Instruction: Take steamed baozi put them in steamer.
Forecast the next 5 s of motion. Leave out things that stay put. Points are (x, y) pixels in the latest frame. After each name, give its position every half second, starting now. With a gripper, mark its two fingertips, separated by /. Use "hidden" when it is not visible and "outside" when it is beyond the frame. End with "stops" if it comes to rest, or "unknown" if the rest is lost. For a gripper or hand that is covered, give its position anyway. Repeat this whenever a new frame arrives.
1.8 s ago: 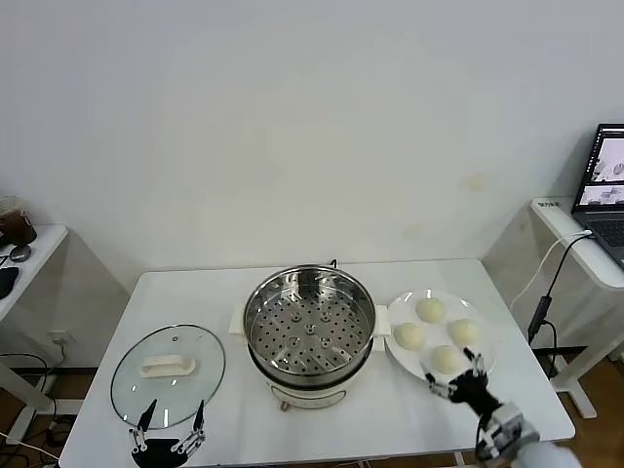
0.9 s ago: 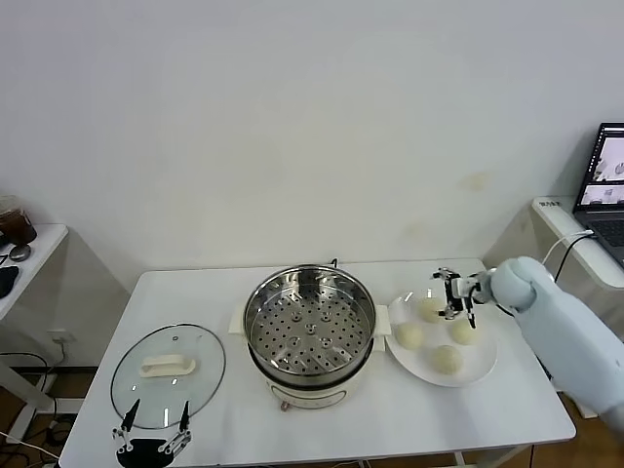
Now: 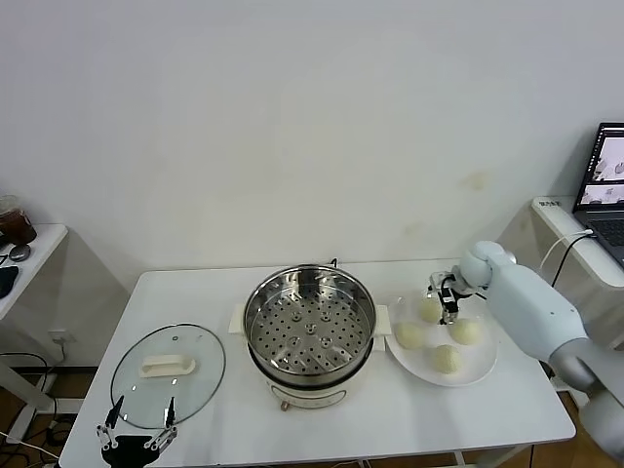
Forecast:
white steamed baozi: (431, 310) (430, 309) (432, 303) (382, 297) (333, 291) (304, 293) stops
robot's left gripper: (121, 394)/(171, 395) (117, 393)/(167, 393) (118, 388)/(168, 389) (121, 381)/(171, 382) (114, 378)/(164, 377) (114, 378)/(163, 377) (114, 377)/(163, 377) (110, 373)/(161, 372) (112, 363)/(163, 363) (108, 363)/(160, 364) (102, 367)/(154, 367)
robot's right gripper: (429, 296)/(437, 324) (430, 303)/(435, 320) (427, 286)/(433, 303) (368, 234)/(379, 252) (297, 277)/(318, 289) (296, 298)/(318, 302) (293, 296)/(321, 299) (301, 271)/(335, 289) (399, 267)/(417, 301) (424, 302)/(439, 335) (409, 319)/(422, 350)

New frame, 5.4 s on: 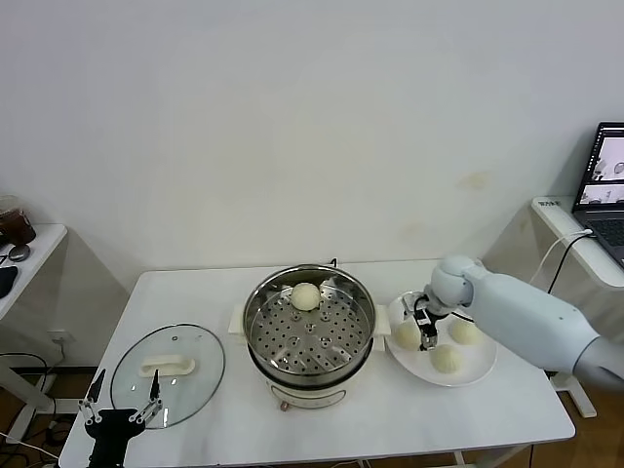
white steamed baozi: (409, 335) (409, 332) (406, 303) (369, 273) (299, 291) (276, 315) (274, 318) (271, 322) stops
robot's left gripper: (103, 368)/(155, 368) (102, 366)/(154, 366) (108, 360)/(160, 361) (111, 355)/(162, 356) (102, 352)/(154, 352) (96, 352)/(149, 351) (95, 352)/(149, 351) (102, 348)/(154, 348) (107, 348)/(159, 349) (100, 355)/(152, 355) (88, 360)/(142, 359)
robot's right gripper: (405, 323)/(418, 354) (408, 329)/(414, 346) (412, 289)/(417, 306) (350, 260)/(355, 280) (291, 293)/(295, 313) (278, 312)/(281, 332) (270, 307)/(274, 338) (315, 285)/(327, 321) (414, 294)/(432, 329) (448, 334)/(466, 368) (440, 344)/(456, 377)

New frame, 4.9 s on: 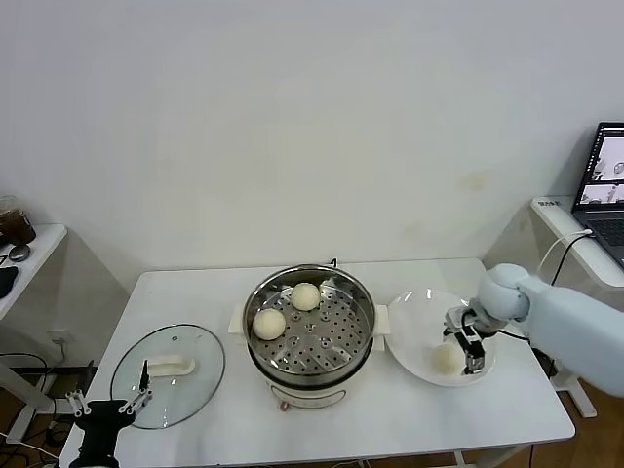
white steamed baozi: (446, 359) (445, 358) (445, 353) (418, 346) (372, 342) (326, 337) (306, 340) (301, 348) stops
robot's left gripper: (89, 359)/(143, 359) (84, 362)/(139, 360) (82, 361)/(136, 360) (85, 355)/(139, 354) (84, 352)/(138, 351) (80, 353)/(135, 350) (76, 356)/(130, 353) (77, 356)/(132, 353) (83, 351)/(137, 349) (94, 348)/(147, 348) (99, 352)/(151, 352)
robot's right gripper: (443, 345)/(459, 378) (437, 348)/(450, 377) (438, 351)/(445, 367) (428, 302)/(436, 318) (352, 276)/(366, 291) (303, 331)/(323, 338) (293, 353)/(314, 355) (286, 349)/(322, 352) (328, 292)/(364, 313) (427, 273)/(445, 307) (468, 300)/(479, 333)

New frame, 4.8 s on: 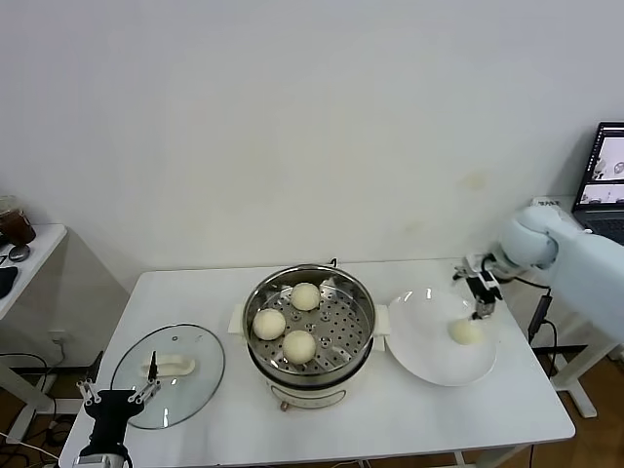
white steamed baozi: (465, 331) (465, 331) (465, 331) (464, 331) (465, 317) (423, 294) (364, 276) (350, 296) (335, 316) stops
robot's right gripper: (459, 292)/(472, 326) (468, 311)/(478, 343) (465, 317)/(473, 348) (464, 325)/(470, 344) (467, 318)/(471, 332) (430, 265)/(433, 281) (354, 278)/(357, 296) (337, 308)/(340, 325) (337, 308)/(340, 333) (335, 291)/(339, 329) (339, 257)/(328, 297)

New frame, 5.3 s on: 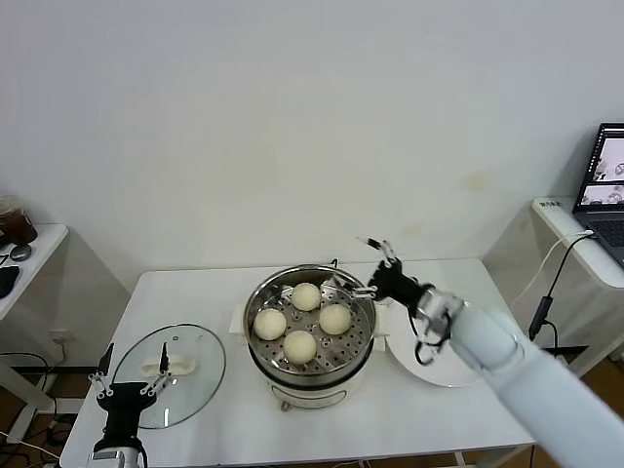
glass lid with white handle: (168, 376) (168, 376) (168, 376) (168, 376) (166, 376) (163, 375) (158, 366) (147, 345) (181, 321) (241, 307) (281, 310)
robot's left gripper: (110, 342)/(162, 341) (107, 342)/(156, 350) (145, 357)/(164, 378) (157, 350)/(164, 373) (161, 331)/(165, 353) (167, 332)/(168, 344) (161, 335)/(162, 338) (136, 314)/(137, 317) (167, 274)/(169, 277) (236, 256)/(237, 260) (280, 263)/(281, 267)
robot's right gripper: (357, 238)/(333, 274) (468, 281)/(426, 296) (507, 342)/(464, 347) (501, 362)/(459, 366) (491, 368)/(450, 371) (487, 369)/(445, 374) (482, 369)/(440, 375) (471, 369)/(430, 379) (457, 370)/(417, 382) (447, 371)/(409, 384) (445, 372)/(407, 385)

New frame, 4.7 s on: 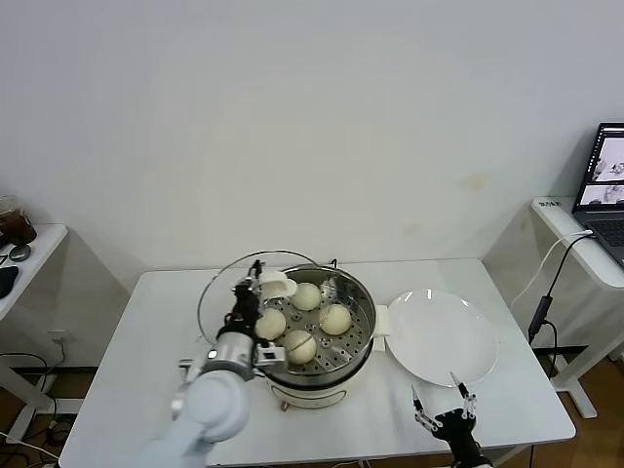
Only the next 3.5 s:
glass lid with white handle: (263, 305) (293, 313) (300, 315) (306, 317) stops
robot's left gripper: (258, 258)/(260, 262) (289, 266)/(290, 270) (303, 272)/(304, 276) (309, 274)/(310, 277) (311, 274)/(312, 280) (302, 273)/(311, 297) (237, 305)/(278, 329) (180, 379)/(226, 381)
robot's right gripper: (446, 371)/(409, 384) (443, 372)/(405, 386) (442, 373)/(404, 387) (439, 375)/(402, 389) (437, 375)/(400, 390) (437, 376)/(400, 391) (435, 377)/(398, 393) (433, 387)/(395, 401)

